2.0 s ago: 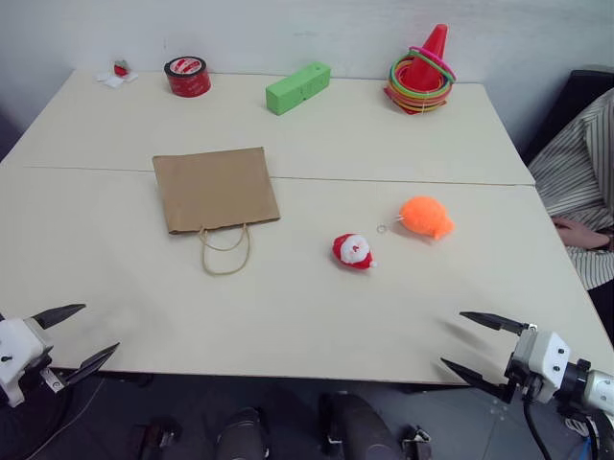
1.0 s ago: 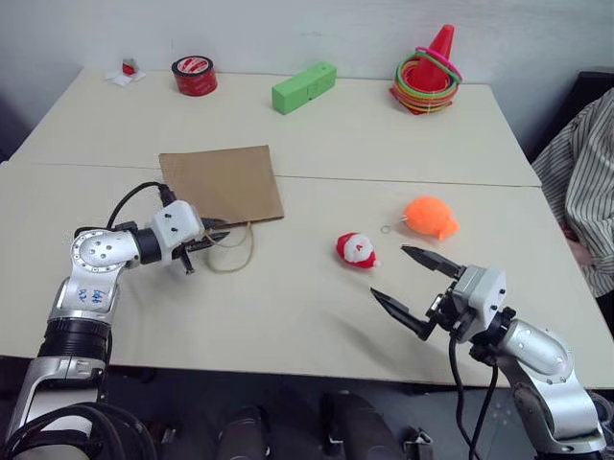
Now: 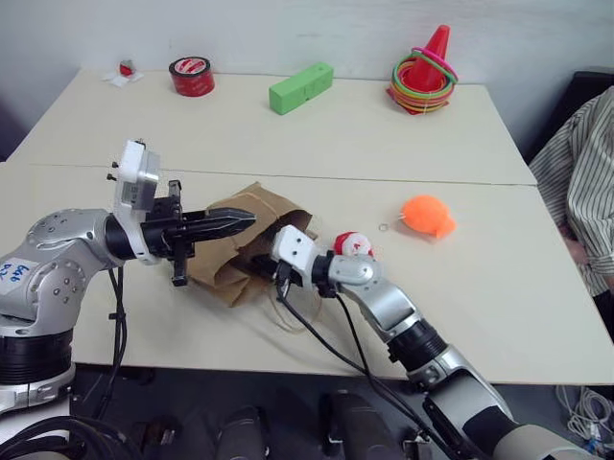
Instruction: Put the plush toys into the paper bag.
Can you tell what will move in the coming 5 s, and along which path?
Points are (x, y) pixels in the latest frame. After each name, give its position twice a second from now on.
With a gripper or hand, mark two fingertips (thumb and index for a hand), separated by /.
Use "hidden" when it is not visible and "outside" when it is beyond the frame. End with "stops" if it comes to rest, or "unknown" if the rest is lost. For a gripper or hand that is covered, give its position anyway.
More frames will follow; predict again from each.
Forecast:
brown paper bag: (245, 244) (228, 248) (240, 245) (246, 249) (239, 252) (236, 253) (233, 259) (217, 264) (233, 271) stops
orange plush toy: (426, 217) (426, 217) (426, 217) (426, 217) (413, 216) (380, 216) (264, 263) (250, 270) (266, 278) (256, 278) (257, 279)
left gripper: (256, 216)/(256, 220) (218, 168)/(219, 173) (239, 175)/(240, 180) (263, 198)/(264, 202) (266, 207)/(267, 211) (260, 209)/(261, 213) (265, 205)/(265, 209) (267, 214)/(267, 218) (258, 217)/(259, 221) (240, 233)/(241, 238) (225, 225)/(226, 229)
right gripper: (250, 259)/(249, 264) (255, 270)/(255, 275) (301, 253)/(290, 287) (420, 234)/(390, 270) (443, 216)/(413, 242) (380, 208)/(375, 225) (262, 254)/(261, 269) (240, 265)/(238, 284) (367, 227)/(352, 271) (396, 240)/(374, 275) (343, 240)/(335, 258)
human hand: (563, 239)/(570, 255) (558, 236)/(564, 253) (562, 240)/(569, 256) (563, 239)/(569, 255) (555, 232)/(561, 248) (555, 231)/(562, 247) (559, 235)/(566, 251) (559, 235)/(566, 251) (569, 241)/(576, 257) (551, 228)/(557, 245) (564, 237)/(570, 252)

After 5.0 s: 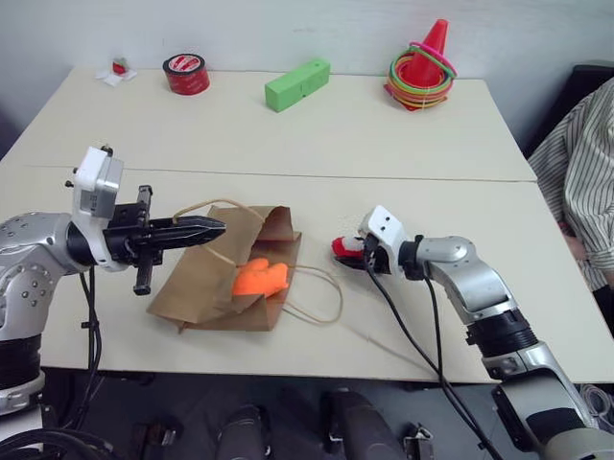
brown paper bag: (228, 271) (213, 273) (188, 281) (199, 290) (200, 307) (197, 308) (195, 309) (194, 310) (271, 261) (305, 228) (303, 227)
orange plush toy: (257, 279) (244, 286) (226, 269) (237, 288) (241, 295) (240, 300) (239, 305) (238, 310) (285, 265) (316, 225) (315, 234)
Santa plush toy: (351, 248) (272, 273) (233, 239) (233, 253) (241, 276) (242, 277) (243, 277) (245, 279) (288, 231) (319, 200) (319, 212)
left gripper: (225, 225)/(226, 229) (222, 226)/(222, 230) (230, 238)/(230, 242) (232, 234)/(232, 239) (231, 239)/(231, 243) (231, 241)/(231, 246) (230, 244)/(230, 249) (229, 247)/(229, 252) (237, 196)/(238, 201) (266, 161)/(270, 169) (198, 176)/(214, 222)
right gripper: (343, 240)/(335, 258) (265, 267)/(260, 286) (224, 235)/(220, 249) (220, 252)/(215, 270) (224, 255)/(224, 281) (248, 269)/(247, 289) (272, 282)/(270, 298) (294, 295)/(292, 302) (353, 228)/(353, 233) (368, 165)/(368, 169) (440, 154)/(446, 164)
human hand: (564, 237)/(570, 252) (558, 233)/(565, 250) (555, 231)/(561, 247) (555, 231)/(561, 247) (553, 229)/(559, 246) (554, 230)/(560, 247) (555, 230)/(561, 248) (557, 233)/(564, 250) outside outside outside

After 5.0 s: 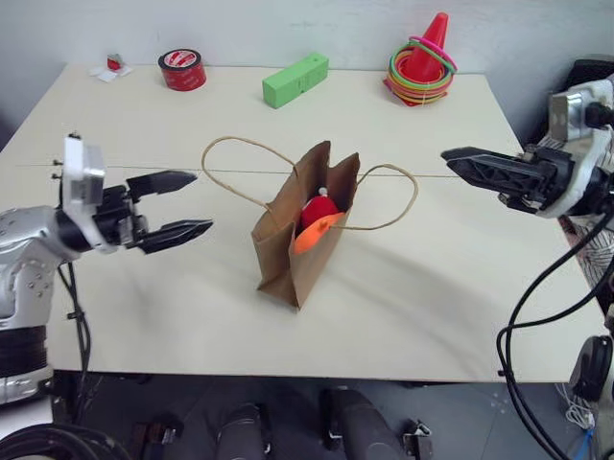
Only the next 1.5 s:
brown paper bag: (303, 227) (302, 225) (302, 219) (325, 242)
left gripper: (198, 176)/(214, 222) (248, 235)/(270, 281) (272, 219)/(303, 243) (286, 237)/(294, 243)
right gripper: (440, 154)/(446, 164) (357, 283)/(356, 291) (291, 271)/(291, 275) (402, 289)/(402, 292)
human hand: outside (559, 233)/(566, 250) (561, 237)/(567, 253) (572, 245)/(578, 262)

